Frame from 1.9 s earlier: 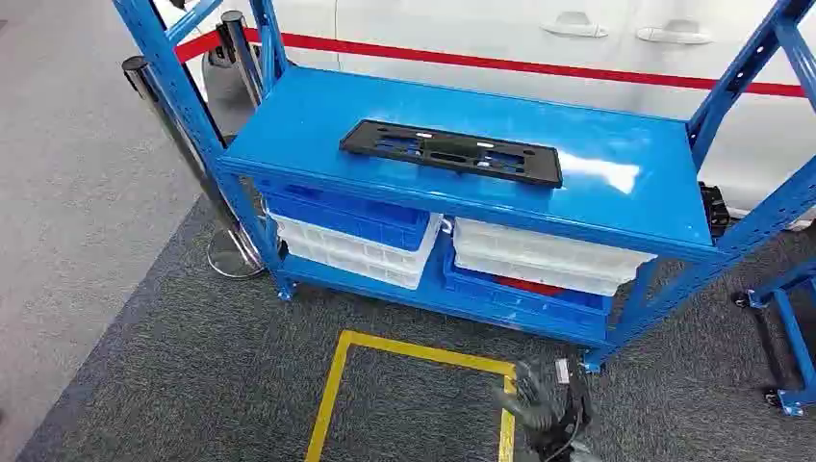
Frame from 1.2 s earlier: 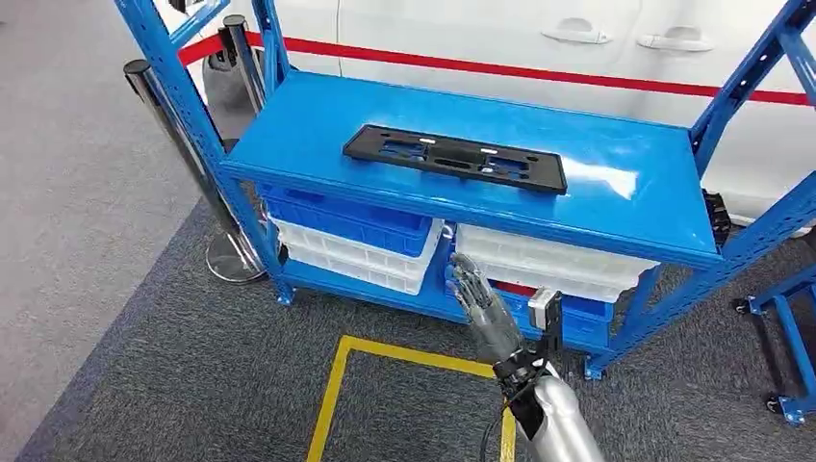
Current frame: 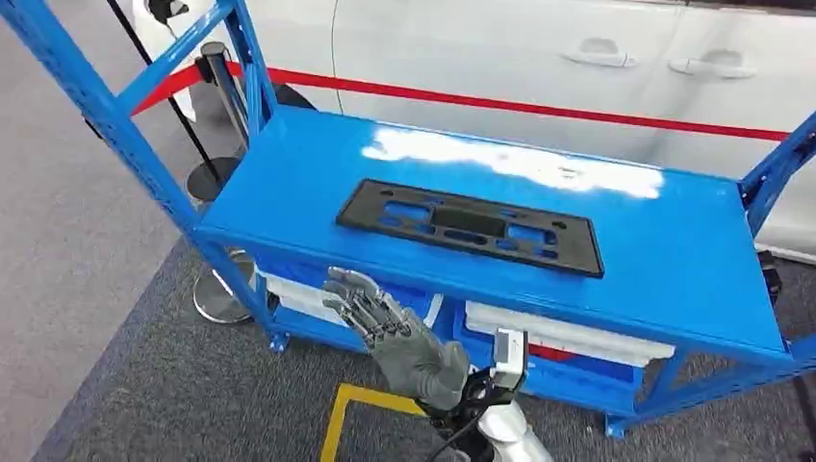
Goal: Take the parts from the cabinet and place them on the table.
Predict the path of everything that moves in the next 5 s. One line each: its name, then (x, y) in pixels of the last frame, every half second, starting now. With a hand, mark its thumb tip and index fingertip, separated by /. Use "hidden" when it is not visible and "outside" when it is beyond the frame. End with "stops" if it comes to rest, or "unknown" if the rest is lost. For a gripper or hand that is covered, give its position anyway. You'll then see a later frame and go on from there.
black license plate holder: (471, 228) (498, 280) (498, 300) (518, 305) (498, 299) (496, 299) (498, 304) (486, 303) (492, 305) (474, 302) (482, 288)
right robot hand: (454, 345)/(330, 271) (442, 334)/(319, 267) (428, 319)/(326, 264) (469, 299)/(385, 248) (482, 291)/(399, 240) (473, 301)/(388, 249) (452, 310)/(388, 250) (394, 341)/(391, 248) (349, 356)/(374, 250) (365, 345)/(350, 262) (403, 316)/(387, 255)

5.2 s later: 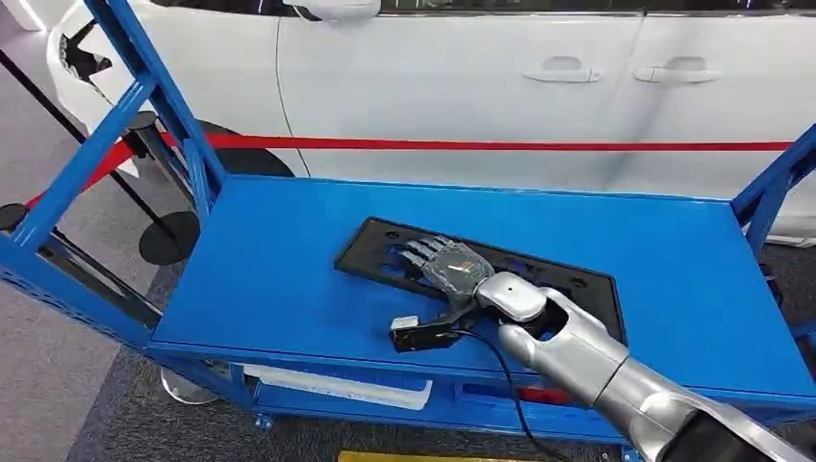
black license plate holder: (485, 282) (497, 282) (472, 280) (466, 281) (460, 283) (456, 284) (455, 284) (450, 284) (440, 281) (450, 280) (445, 253)
right robot hand: (418, 304)/(402, 253) (421, 310)/(403, 259) (412, 313)/(394, 263) (407, 313)/(389, 270) (402, 313)/(383, 278) (399, 312)/(380, 282) (401, 318)/(377, 284) (403, 326)/(373, 286) (404, 324)/(372, 280) (412, 319)/(386, 281) (415, 286)/(393, 249)

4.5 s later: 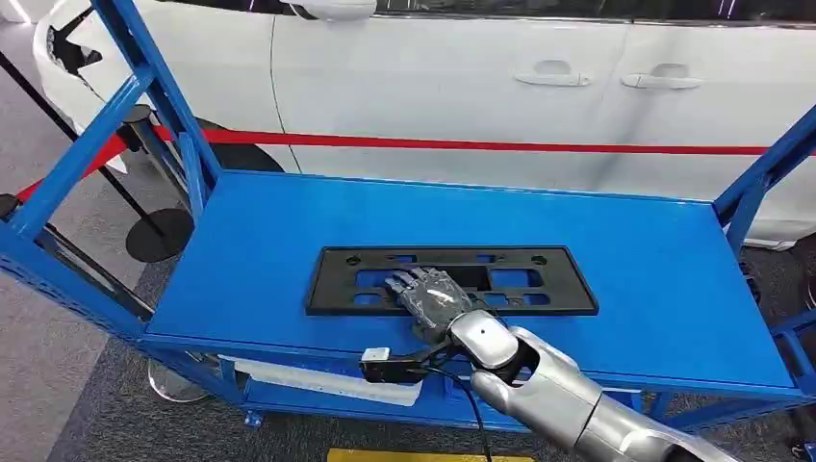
black license plate holder: (450, 280) (445, 253) (441, 227) (436, 200) (455, 169) (474, 138) (442, 200) (422, 243) (417, 243) (414, 253) (413, 250)
right robot hand: (412, 319)/(386, 281) (415, 286)/(393, 249) (418, 253)/(399, 218) (421, 219)/(405, 186) (446, 186)/(447, 154) (472, 152)/(489, 121) (465, 202)/(476, 169) (445, 238)/(452, 207) (435, 240)/(441, 212) (435, 249)/(441, 222) (434, 248)/(440, 221)

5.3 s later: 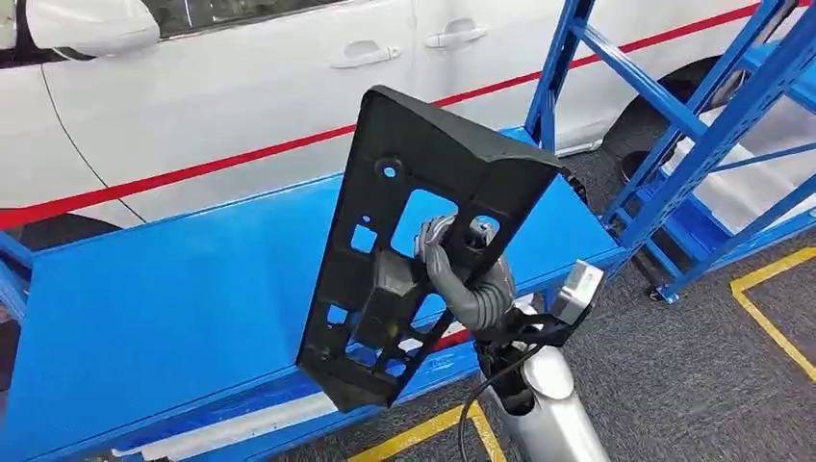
black license plate holder: (412, 249) (409, 248) (402, 259) (402, 272) (404, 269) (417, 262) (418, 257) (422, 255) (427, 255) (439, 257) (452, 271)
right robot hand: (432, 248)/(439, 221) (430, 244)/(436, 218) (423, 251)/(428, 226) (422, 262)/(428, 239) (427, 260)/(433, 237) (439, 255)/(445, 231) (441, 250)/(447, 226) (447, 250)/(452, 225) (453, 252)/(458, 227) (461, 253)/(467, 230) (472, 265)/(478, 243)

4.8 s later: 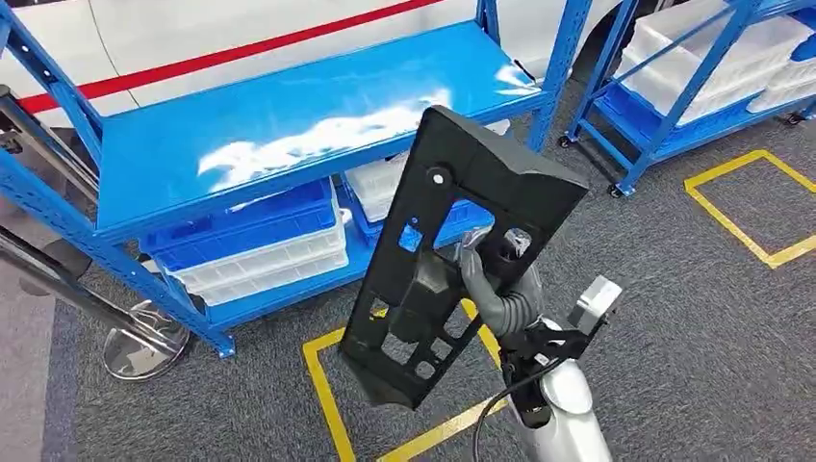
black license plate holder: (450, 258) (455, 291) (459, 324) (458, 314) (456, 305) (454, 297) (453, 294) (461, 297) (476, 292) stops
right robot hand: (468, 251)/(474, 231) (479, 285)/(484, 261) (491, 318)/(495, 291) (485, 314)/(489, 285) (478, 311)/(484, 279) (473, 308)/(480, 275) (469, 308)/(477, 274) (477, 314)/(485, 280) (492, 310)/(501, 277) stops

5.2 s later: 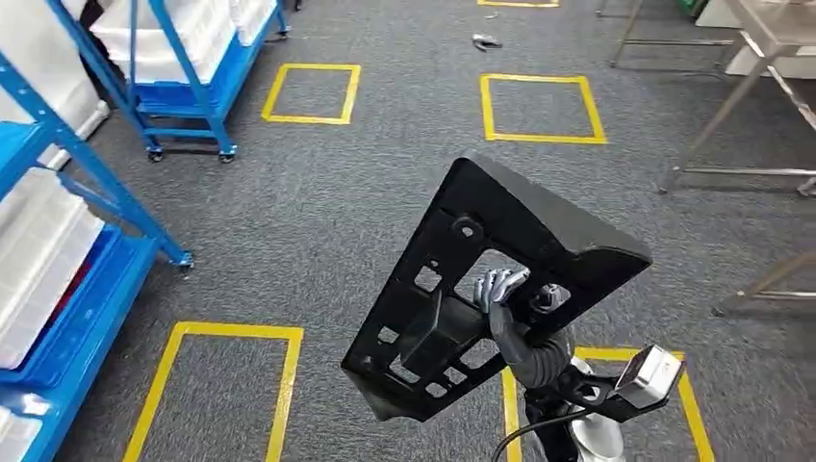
black license plate holder: (481, 290) (482, 292) (477, 291) (475, 297) (473, 298) (472, 296) (472, 296) (472, 295) (464, 295) stops
right robot hand: (496, 306)/(506, 276) (500, 313)/(510, 281) (495, 310)/(505, 277) (493, 315)/(504, 282) (491, 318)/(502, 285) (489, 318)/(499, 286) (490, 319)/(499, 287) (488, 320)/(498, 288) (481, 320)/(490, 290) stops

